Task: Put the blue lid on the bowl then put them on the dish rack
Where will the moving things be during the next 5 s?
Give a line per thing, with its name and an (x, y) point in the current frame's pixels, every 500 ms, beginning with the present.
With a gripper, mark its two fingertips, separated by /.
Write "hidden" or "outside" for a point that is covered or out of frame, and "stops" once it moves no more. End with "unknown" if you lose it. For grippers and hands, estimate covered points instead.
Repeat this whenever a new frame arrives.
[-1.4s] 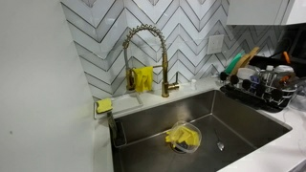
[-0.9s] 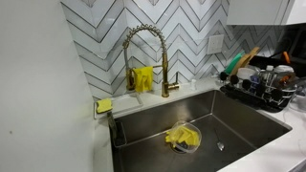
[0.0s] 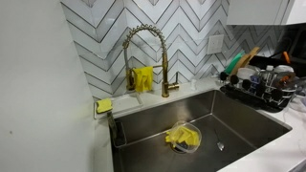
gripper: outside outside outside outside outside outside outside outside outside outside (304, 56)/(304, 56)

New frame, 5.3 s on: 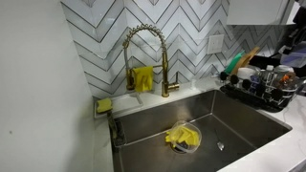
blue lid: (295, 59) (292, 60) (286, 60) (280, 60) (276, 63) (274, 63) (274, 65) (274, 66) stops
clear plastic bowl: (301, 50) (297, 51) (290, 54) (282, 57) (277, 59) (275, 60) (273, 61) (271, 62) stops
gripper: (287, 53)/(286, 54) (282, 54)/(281, 54) (272, 58)/(271, 58) (266, 58)/(265, 58) (260, 61)/(260, 61) (260, 61)/(259, 61) (261, 61)/(259, 61) (269, 62)/(261, 61) (280, 60)/(269, 61) (302, 41)/(286, 42) outside

